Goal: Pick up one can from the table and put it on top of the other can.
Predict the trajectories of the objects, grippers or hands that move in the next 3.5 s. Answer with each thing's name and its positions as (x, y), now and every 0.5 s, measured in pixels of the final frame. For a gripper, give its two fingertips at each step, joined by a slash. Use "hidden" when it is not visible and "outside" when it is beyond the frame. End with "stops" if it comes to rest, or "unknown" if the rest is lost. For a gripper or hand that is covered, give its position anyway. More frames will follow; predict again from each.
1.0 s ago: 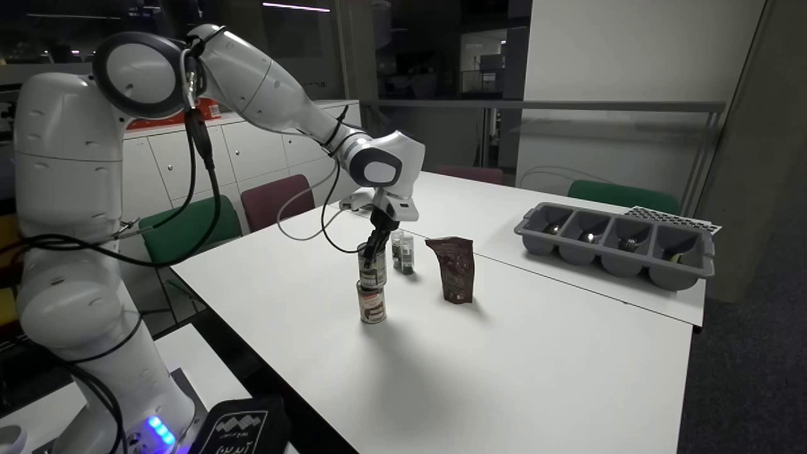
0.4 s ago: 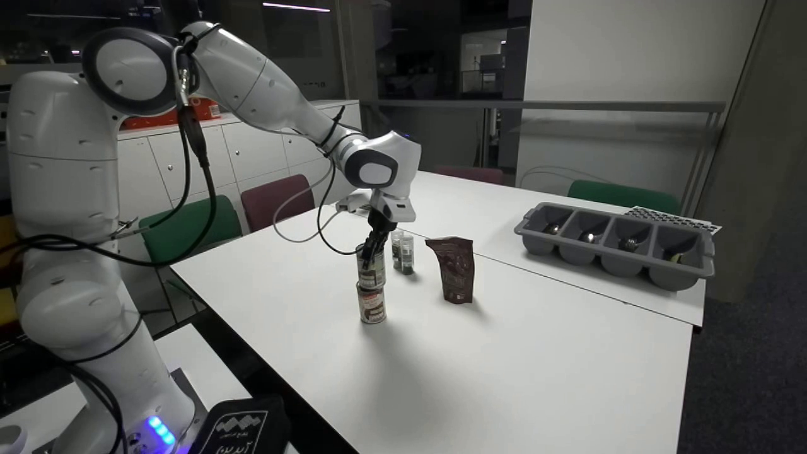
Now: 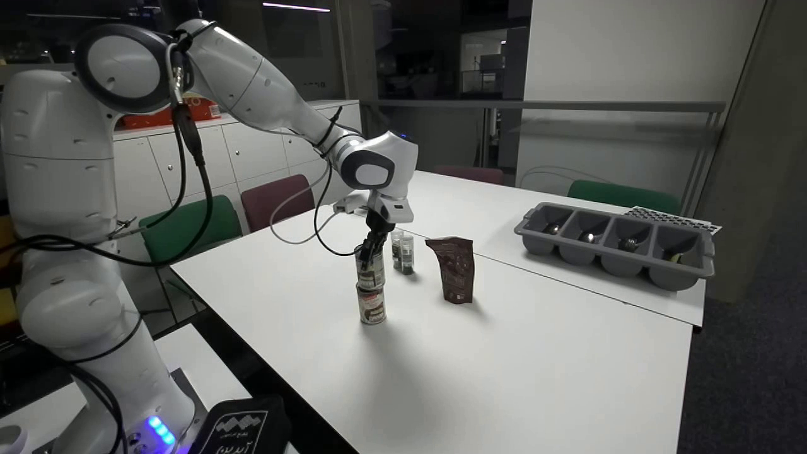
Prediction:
gripper: (365, 272)/(375, 259) (363, 275)/(373, 261) (362, 275)/(373, 262) (361, 276)/(373, 260) (360, 276)/(373, 261) (349, 266)/(366, 251) (323, 252)/(345, 235) (311, 252)/(335, 236)

